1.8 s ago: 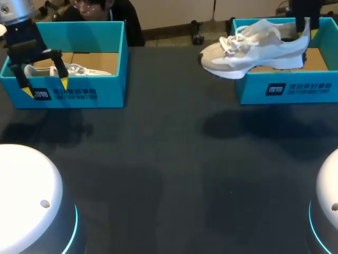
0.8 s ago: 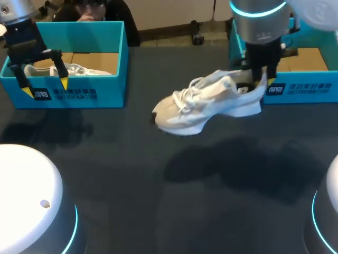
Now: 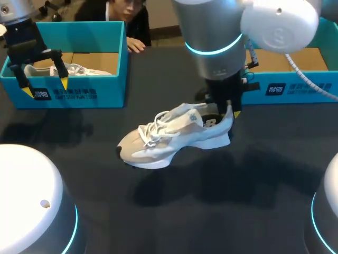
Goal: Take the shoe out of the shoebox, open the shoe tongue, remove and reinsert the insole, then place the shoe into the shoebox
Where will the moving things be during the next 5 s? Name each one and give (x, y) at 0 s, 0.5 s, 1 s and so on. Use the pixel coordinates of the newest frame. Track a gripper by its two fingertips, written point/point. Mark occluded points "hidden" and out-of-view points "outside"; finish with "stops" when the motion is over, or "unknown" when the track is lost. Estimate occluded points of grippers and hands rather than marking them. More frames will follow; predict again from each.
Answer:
white and beige sneaker: (175, 136) (174, 137) (173, 139) (168, 149) (167, 159) (168, 164) stops
robot's right gripper: (230, 117)/(233, 116) (229, 117)/(232, 117) (229, 117)/(232, 117) (222, 132)/(225, 132) (218, 143)/(221, 142) (215, 147)/(218, 147) (210, 149)/(218, 148) (196, 146)/(224, 139) (194, 142)/(219, 126) (193, 145)/(208, 121) (201, 148)/(203, 123)

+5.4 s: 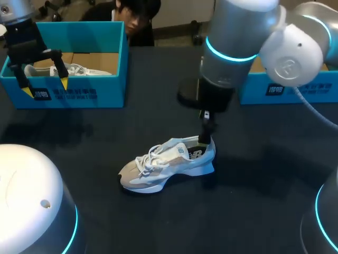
robot's right gripper: (202, 145)/(203, 120) (217, 151)/(214, 125) (236, 152)/(231, 126) (238, 154)/(233, 129) (240, 155)/(237, 131) (244, 159)/(241, 135) (249, 166)/(248, 141) (250, 170)/(249, 145) (250, 170)/(250, 145) (250, 170)/(249, 145) (239, 169)/(238, 144)

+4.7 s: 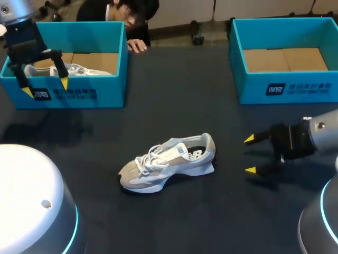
white and beige sneaker: (168, 164) (168, 164) (168, 164) (168, 164) (168, 164) (168, 164) (168, 164) (168, 164) (169, 158) (177, 157) (182, 159)
robot's right gripper: (248, 170)/(247, 145) (234, 167)/(232, 143) (227, 161)/(223, 137) (220, 160)/(214, 137) (213, 160)/(205, 138) (208, 163)/(201, 141) (204, 168)/(197, 145) (202, 170)/(195, 148) (202, 165)/(198, 145) (211, 166)/(208, 145) (216, 170)/(214, 149)

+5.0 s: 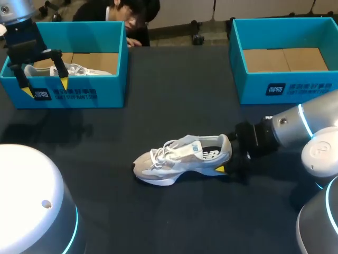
robot's left gripper: (64, 89)/(35, 96) (64, 89)/(35, 96) (64, 89)/(35, 96) (65, 87)/(36, 96) (74, 77)/(48, 92) (74, 76)/(54, 95) (90, 75)/(84, 94) (101, 82)/(110, 97) (117, 95)/(139, 103) (141, 114)/(169, 116) (155, 126)/(183, 129)

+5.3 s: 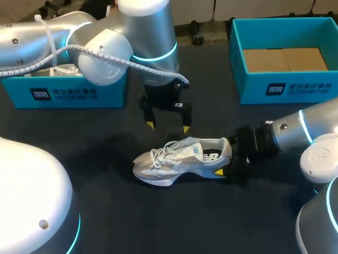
robot's left gripper: (156, 126)/(184, 129) (159, 131)/(187, 134) (167, 138)/(196, 141) (176, 143)/(205, 146) (177, 147)/(205, 152) (172, 150)/(200, 155) (163, 149)/(191, 153) (159, 147)/(188, 150) (171, 148)/(181, 149) (170, 147)/(171, 147) (147, 149)/(149, 149)

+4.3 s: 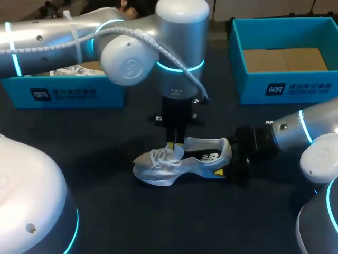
robot's left gripper: (174, 147)/(176, 148) (154, 147)/(155, 148) (144, 156)/(145, 156) (138, 162)/(148, 163) (128, 158)/(155, 160) (137, 139)/(162, 147) (153, 114)/(171, 132) (172, 99)/(182, 116) (195, 109)/(196, 111) (202, 131)/(202, 131) (208, 148)/(208, 148)

